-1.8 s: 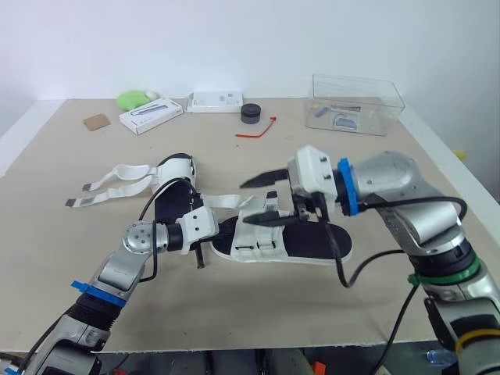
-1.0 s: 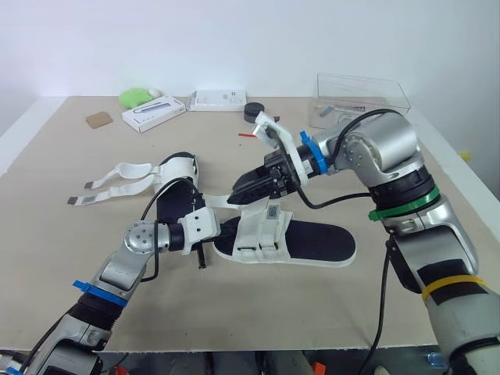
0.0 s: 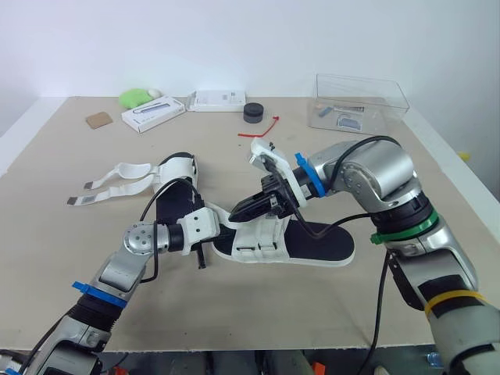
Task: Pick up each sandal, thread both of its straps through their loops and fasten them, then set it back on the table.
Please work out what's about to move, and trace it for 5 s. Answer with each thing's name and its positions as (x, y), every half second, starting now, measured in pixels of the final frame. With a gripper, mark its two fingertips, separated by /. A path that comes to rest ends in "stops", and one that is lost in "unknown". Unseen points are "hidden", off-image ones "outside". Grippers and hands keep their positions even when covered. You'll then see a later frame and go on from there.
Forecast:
right gripper: (230, 216)/(228, 220) (235, 221)/(235, 225) (240, 226)/(242, 231) (245, 215)/(250, 231) (250, 194)/(258, 228) (253, 200)/(259, 239) (255, 225)/(254, 258) (257, 249)/(249, 277) (247, 255)/(235, 278) (239, 257)/(234, 267) (241, 259)/(240, 262)

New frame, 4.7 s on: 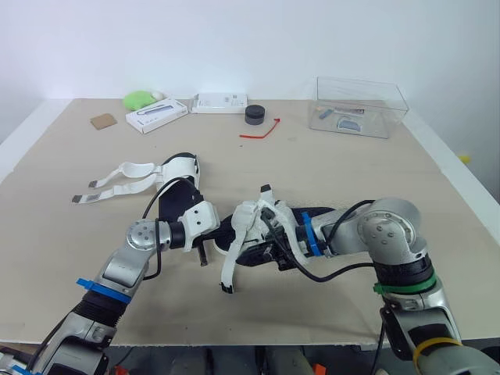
right gripper: (237, 259)/(235, 262) (245, 259)/(243, 262) (252, 259)/(250, 262) (242, 256)/(229, 278) (231, 256)/(222, 270) (227, 246)/(225, 249) (235, 220)/(233, 223) (248, 207)/(247, 210) (248, 208)/(246, 211) stops

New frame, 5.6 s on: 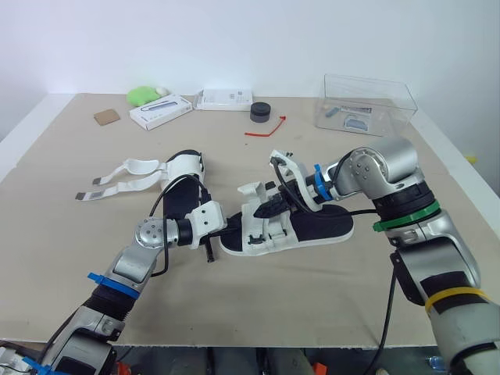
right gripper: (255, 213)/(253, 216) (251, 220)/(249, 223) (247, 216)/(245, 220) (244, 213)/(241, 217) (245, 224)/(242, 228) (269, 231)/(260, 247) (278, 245)/(269, 263) (270, 269)/(264, 278) (277, 279)/(272, 291) (287, 266)/(283, 290) (267, 252)/(272, 275)

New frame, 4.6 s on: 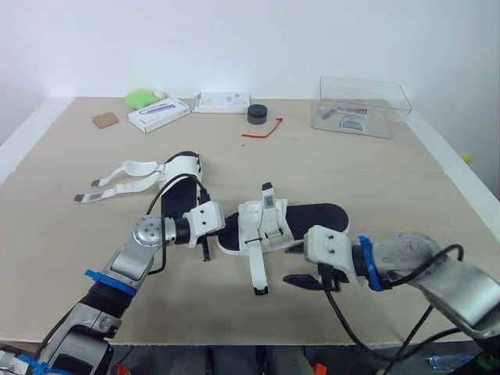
black and white sandal: (280, 225) (279, 225) (278, 225) (277, 224) (278, 222) (278, 220) (277, 215) (277, 214) (277, 214) (277, 214) (272, 216)
right gripper: (284, 251)/(282, 279) (263, 253)/(269, 274) (249, 244)/(257, 258) (246, 219)/(246, 226) (250, 206)/(247, 209) (251, 203)/(248, 205) (254, 178)/(247, 189) (244, 177)/(241, 183) (248, 167)/(246, 170) (255, 152)/(253, 155) (302, 180)/(294, 206)

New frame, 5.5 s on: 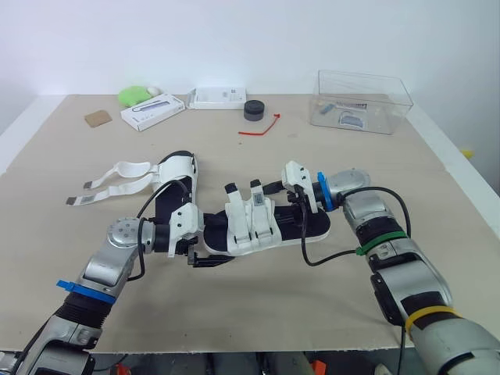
black and white sandal: (264, 224) (273, 223) (295, 207) (326, 188) (320, 194) (317, 198) stops
left gripper: (227, 220)/(235, 258) (224, 212)/(232, 249) (225, 206)/(234, 241) (234, 200)/(243, 235) (234, 198)/(246, 232) (225, 193)/(238, 221) (202, 182)/(215, 200) (179, 172)/(192, 179) (183, 169)/(196, 172) (184, 166)/(191, 167) (184, 185)/(189, 188)
right gripper: (256, 191)/(270, 216) (272, 198)/(277, 215) (300, 193)/(301, 199) (331, 180)/(337, 180) (326, 188)/(339, 187) (313, 190)/(325, 194) (288, 182)/(288, 200) (263, 173)/(251, 205) (262, 171)/(250, 205) (260, 176)/(252, 210) (262, 174)/(253, 208)

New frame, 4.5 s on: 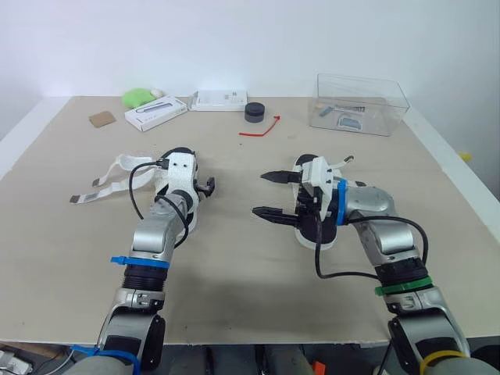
black and white sandal: (170, 188) (165, 194) (198, 231) (209, 234) (215, 241) (215, 237) stops
left gripper: (184, 166)/(191, 167) (184, 185)/(189, 188) (205, 246)/(209, 251) (209, 252)/(211, 257) (212, 260)/(216, 265) (208, 247)/(218, 265) (197, 235)/(210, 277) (190, 219)/(197, 258) (194, 205)/(203, 237) (188, 199)/(202, 210) (195, 199)/(209, 188)
right gripper: (260, 176)/(252, 210) (262, 174)/(253, 208) (262, 182)/(258, 218) (262, 190)/(257, 227) (263, 188)/(259, 226) (262, 187)/(257, 224) (259, 189)/(255, 226) (267, 221)/(264, 234) (256, 231)/(255, 237) (253, 235)/(253, 241) (254, 238)/(254, 243)

